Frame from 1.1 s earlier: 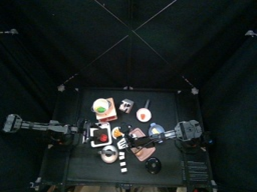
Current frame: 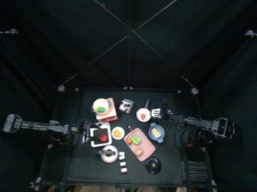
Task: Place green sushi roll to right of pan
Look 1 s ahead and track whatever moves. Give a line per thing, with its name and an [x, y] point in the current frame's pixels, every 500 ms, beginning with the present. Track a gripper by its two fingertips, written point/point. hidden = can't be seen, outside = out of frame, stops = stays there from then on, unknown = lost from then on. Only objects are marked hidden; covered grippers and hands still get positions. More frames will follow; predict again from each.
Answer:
right gripper: [151, 115]/[152, 110] [155, 112]/[156, 107] [153, 111]/[154, 107]

